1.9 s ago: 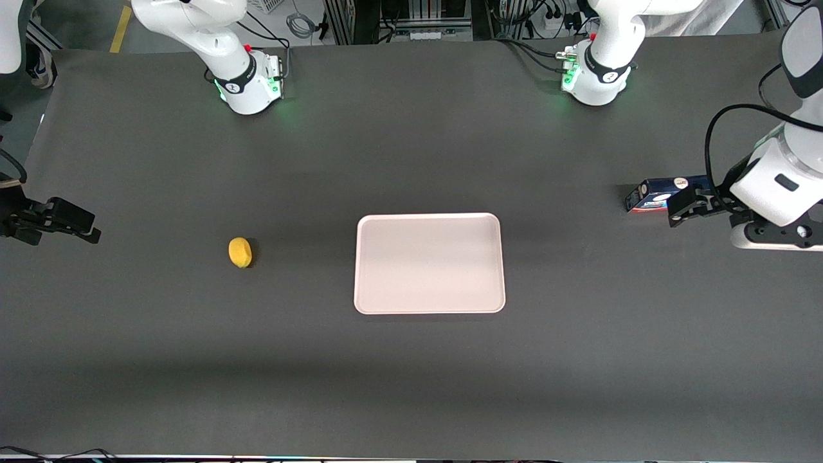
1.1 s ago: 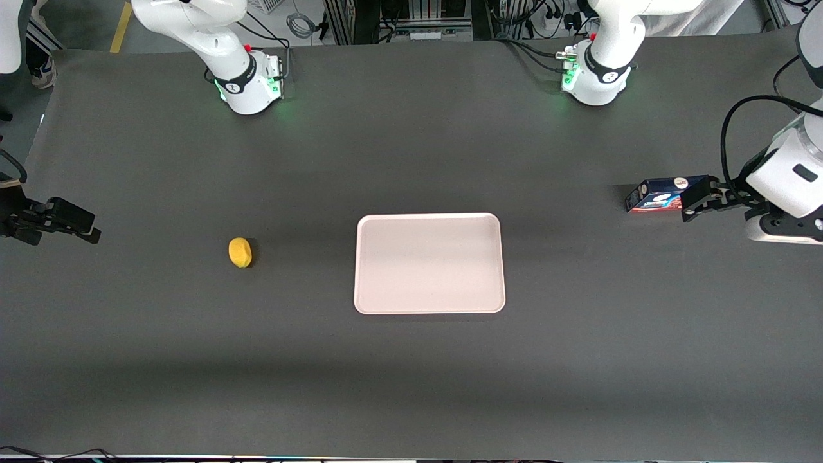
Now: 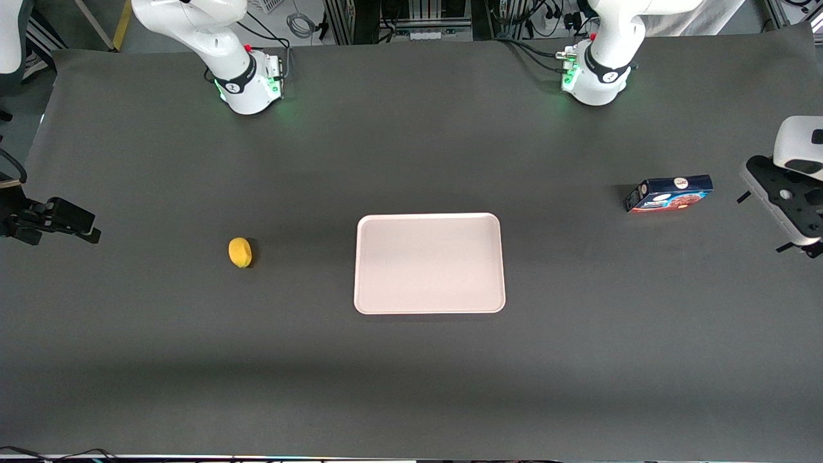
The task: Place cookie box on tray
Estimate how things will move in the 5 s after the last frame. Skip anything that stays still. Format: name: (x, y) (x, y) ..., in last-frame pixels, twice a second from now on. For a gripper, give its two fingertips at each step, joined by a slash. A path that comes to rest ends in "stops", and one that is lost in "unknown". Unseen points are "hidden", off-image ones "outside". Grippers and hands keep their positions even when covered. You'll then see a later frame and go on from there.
right gripper: (769, 229)/(779, 250) (756, 200)/(757, 219) (730, 184)/(730, 202) (711, 179)/(713, 197) (703, 188)/(707, 206) (693, 186)/(697, 204) (684, 184)/(688, 202) (679, 185)/(683, 203) (674, 186)/(678, 205) stops

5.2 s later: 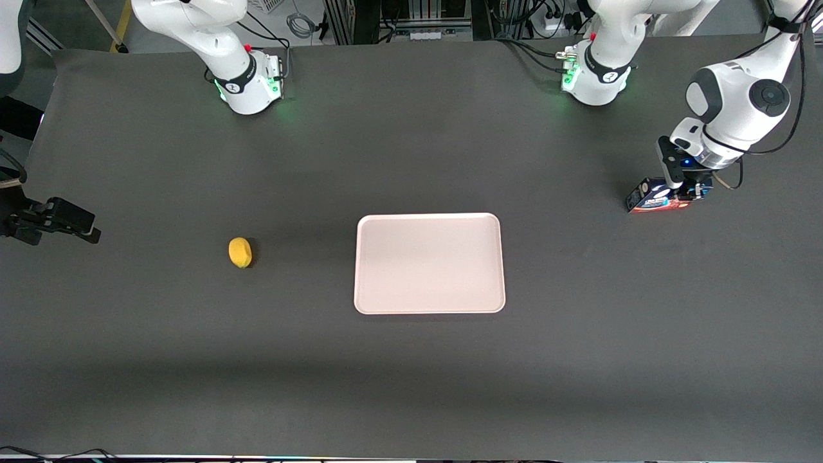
blue cookie box: (669, 194) (670, 198) (646, 187) (600, 181) (539, 187) (504, 205) (488, 218) (484, 236) (478, 249) stops
right gripper: (671, 188)/(674, 199) (674, 192)/(676, 203) (653, 180)/(658, 192) (604, 169)/(614, 178) (531, 176)/(549, 179) (496, 199)/(513, 200) (480, 213)/(497, 213) (475, 231)/(493, 231) (469, 246)/(487, 246) (467, 248)/(487, 248) (463, 248)/(491, 248)

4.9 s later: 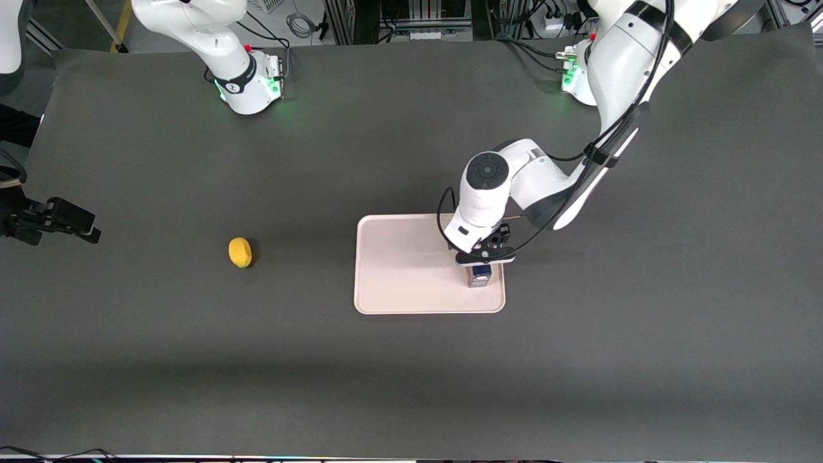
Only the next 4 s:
right gripper: (463, 248)/(491, 248) (463, 250)/(492, 250) (464, 243)/(494, 243) (512, 207)/(546, 210) (634, 163)/(657, 176) (735, 155)/(736, 176) (746, 184)/(746, 204) (735, 205)/(735, 226) (727, 221)/(729, 240)

